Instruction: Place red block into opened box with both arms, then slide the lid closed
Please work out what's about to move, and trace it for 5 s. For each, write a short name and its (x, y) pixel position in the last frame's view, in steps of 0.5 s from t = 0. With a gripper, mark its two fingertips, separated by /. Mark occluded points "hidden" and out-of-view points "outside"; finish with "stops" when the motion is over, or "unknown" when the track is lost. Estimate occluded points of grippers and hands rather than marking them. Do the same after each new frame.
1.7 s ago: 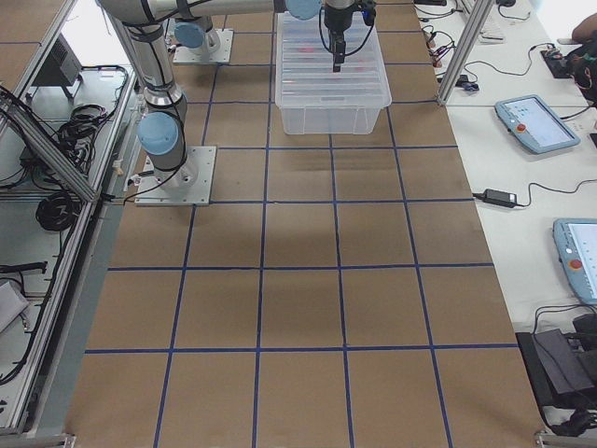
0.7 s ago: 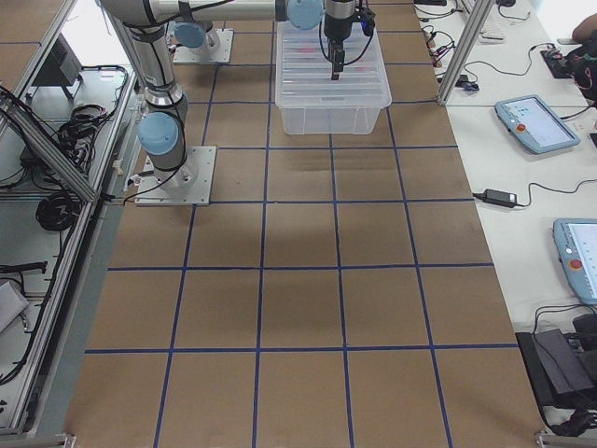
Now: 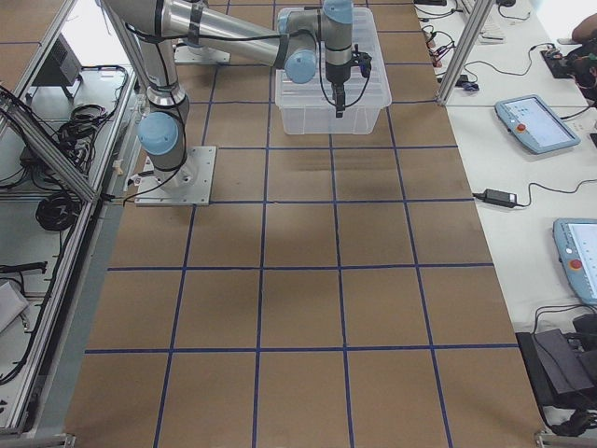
clear plastic box lid: (330, 56) (331, 61) (331, 69) (331, 82) (331, 94) stops
robot's left gripper: outside outside outside outside/(326, 3) (333, 9)/(325, 16) (328, 18)/(322, 25) (329, 20)/(327, 23) outside outside (333, 10)/(333, 14) (331, 33)/(331, 37)
robot's right gripper: (337, 99)/(339, 116) (336, 105)/(339, 121) (338, 121)/(340, 135) (337, 145)/(336, 157) (340, 136)/(339, 151) (343, 69)/(342, 89) (336, 58)/(334, 77) stops

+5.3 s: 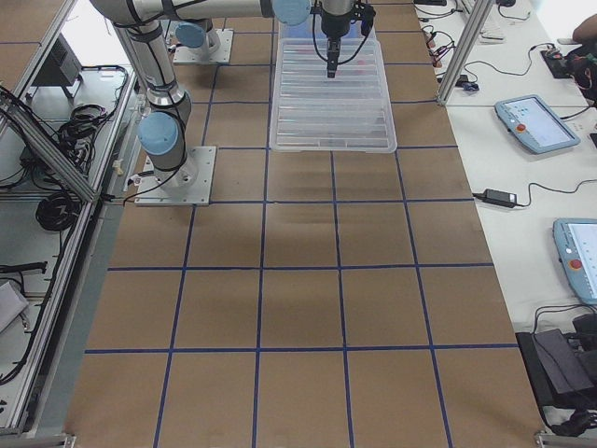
robot's left gripper: (328, 39)/(328, 43) (328, 36)/(328, 44) (334, 7)/(335, 20) outside outside outside stops
robot's right gripper: (333, 57)/(331, 77) (333, 56)/(331, 76) (333, 56)/(331, 76) (332, 56)/(331, 76) (332, 57)/(331, 77) (332, 57)/(330, 77) (332, 57)/(330, 76) (335, 78)/(335, 98) (323, 144)/(323, 168) (319, 160)/(319, 183) (321, 151)/(322, 174)

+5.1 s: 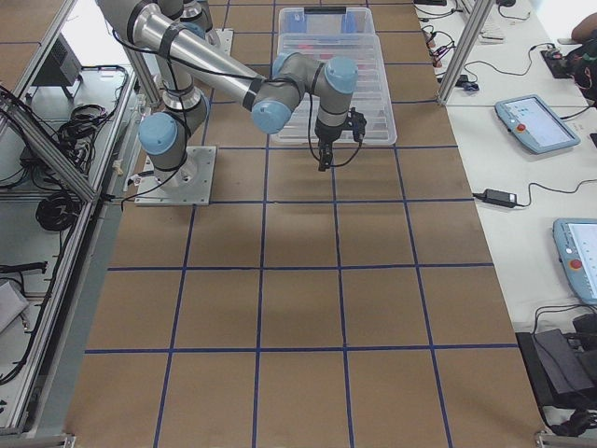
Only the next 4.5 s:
clear plastic box lid: (331, 88) (331, 77) (330, 66) (330, 56) stops
robot's right gripper: (322, 147)/(322, 169) (323, 126)/(325, 147) (322, 112)/(326, 131) (328, 103)/(333, 122) (328, 69)/(333, 87) (332, 57)/(337, 75) stops

